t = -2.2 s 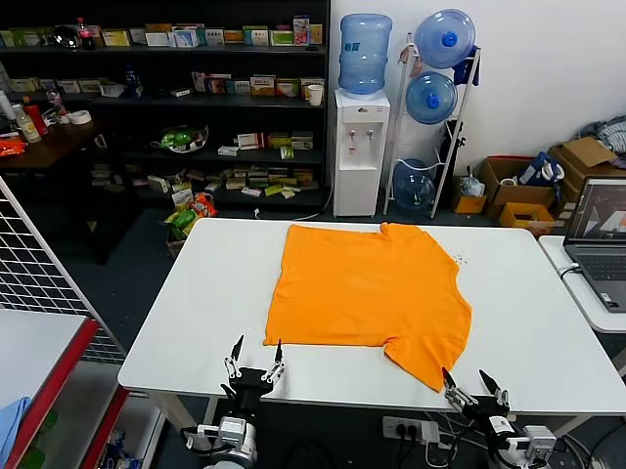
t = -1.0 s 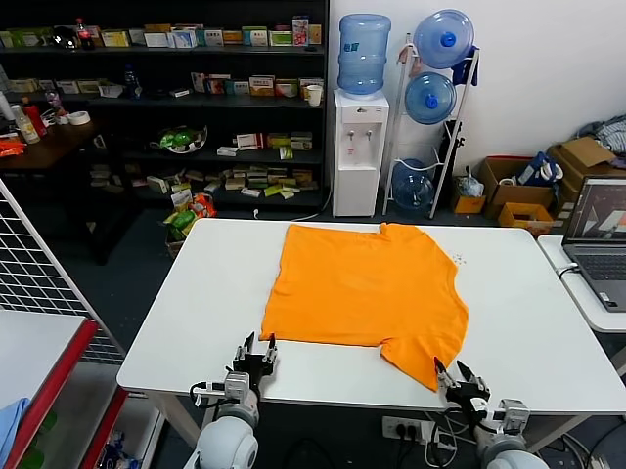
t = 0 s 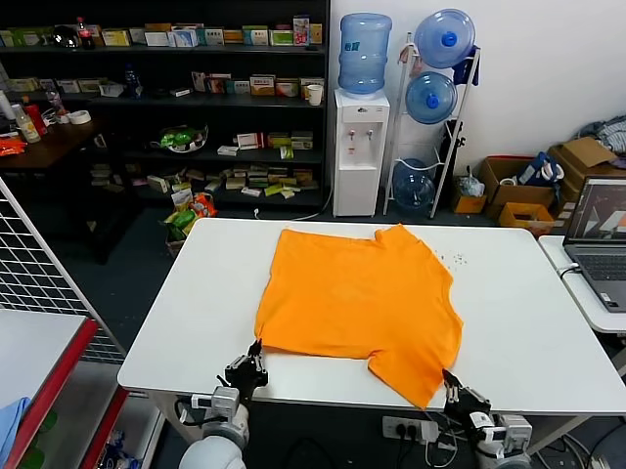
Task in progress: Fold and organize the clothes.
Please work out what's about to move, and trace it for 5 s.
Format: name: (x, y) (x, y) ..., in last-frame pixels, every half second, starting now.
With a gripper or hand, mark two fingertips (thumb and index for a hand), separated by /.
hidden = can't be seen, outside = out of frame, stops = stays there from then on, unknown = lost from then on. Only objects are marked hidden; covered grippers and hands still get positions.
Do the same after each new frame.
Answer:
orange T-shirt: (360, 303) (360, 308) (360, 308) (360, 299) (360, 294) (360, 294) (360, 296) (360, 304) (362, 315) (366, 326) (370, 335)
left gripper: (259, 340)/(262, 339) (255, 338)/(258, 338) (255, 331)/(258, 331) (261, 317)/(264, 317) (260, 311)/(268, 312) (250, 316)/(268, 319) (244, 322)/(267, 326) (251, 333)/(261, 333) (250, 339)/(259, 340) (243, 343)/(261, 347) (240, 338)/(267, 344)
right gripper: (442, 369)/(445, 369) (451, 361)/(454, 361) (453, 344)/(457, 344) (445, 316)/(449, 316) (441, 306)/(449, 306) (441, 323)/(461, 322) (444, 339)/(470, 338) (455, 350)/(465, 350) (460, 355)/(470, 355) (461, 358)/(481, 356) (460, 351)/(488, 347)

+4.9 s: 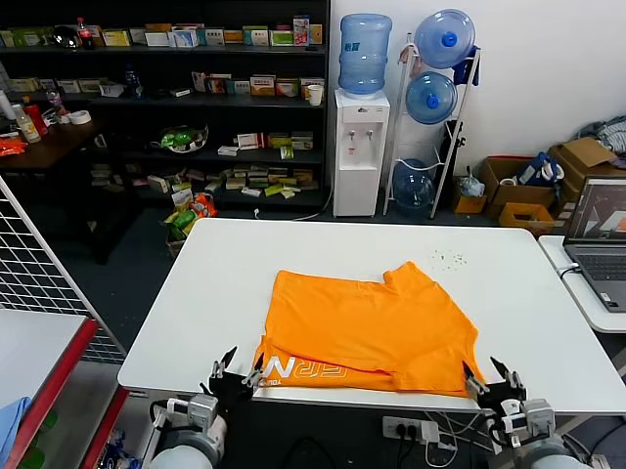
orange T-shirt: (370, 335) (370, 335) (370, 335) (370, 335) (366, 333) (360, 330) (357, 340) (353, 350) (352, 354) (352, 354) (341, 351)
left gripper: (237, 346)/(263, 353) (253, 306)/(281, 311) (265, 278)/(294, 283) (271, 270)/(298, 275) (281, 274)/(291, 276) (273, 279)/(277, 279) (266, 302)/(272, 302) (258, 324)/(266, 324) (248, 331)/(265, 335) (243, 343)/(267, 345) (241, 346)/(253, 344)
right gripper: (463, 361)/(490, 357) (449, 310)/(479, 308) (435, 279)/(465, 278) (423, 276)/(445, 276) (420, 278)/(427, 278) (424, 278)/(428, 278) (430, 302)/(435, 301) (436, 326)/(441, 325) (432, 341)/(449, 337) (423, 349)/(458, 342) (421, 350)/(457, 342)

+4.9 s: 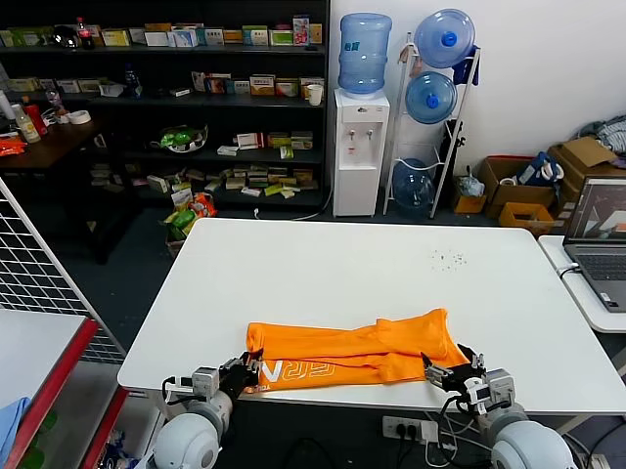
orange T-shirt: (352, 354) (298, 341) (272, 334) (287, 335) (302, 335) (309, 337) (314, 337) (314, 337) (311, 336) (302, 334) (219, 317)
left gripper: (250, 352)/(263, 349) (204, 324)/(211, 324) (199, 310)/(202, 311) (256, 315)/(259, 316) (321, 314)/(324, 316) (332, 309)/(349, 312) (287, 309)/(318, 313) (261, 317)/(288, 322) (265, 324)/(278, 327) (262, 322)/(266, 323) (179, 311)/(182, 313)
right gripper: (422, 352)/(458, 344) (418, 341)/(455, 334) (418, 334)/(457, 328) (425, 333)/(463, 328) (426, 334)/(464, 329) (423, 334)/(461, 328) (422, 336)/(459, 330) (422, 337)/(460, 331) (421, 335)/(458, 329) (417, 331)/(455, 325) (409, 323)/(445, 317)

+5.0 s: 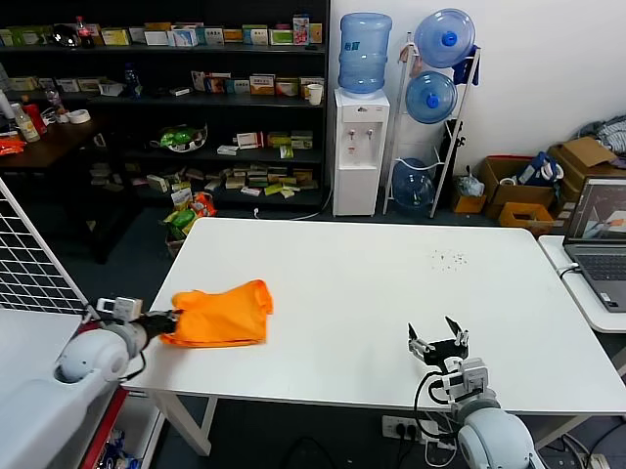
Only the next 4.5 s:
orange T-shirt: (219, 317) (116, 294) (125, 294) (176, 305) (227, 305) (277, 303) (302, 304) (308, 307) stops
left gripper: (179, 311)/(182, 313) (83, 277)/(85, 279) (122, 278)/(124, 281) (194, 294)/(196, 296) (251, 292)/(255, 294) (311, 293)/(317, 294) (322, 286)/(341, 286) (292, 282)/(324, 282) (247, 289)/(282, 293) (203, 297)/(240, 305)
right gripper: (409, 323)/(445, 317) (403, 316)/(439, 309) (404, 320)/(441, 313) (410, 326)/(447, 319) (416, 326)/(454, 321) (424, 326)/(462, 321) (429, 321)/(468, 318) (434, 316)/(473, 313) (438, 315)/(477, 312) (442, 314)/(481, 311)
human hand: outside outside outside outside outside outside outside (528, 171)/(523, 168) (522, 170)/(517, 167) (516, 168)/(511, 165)

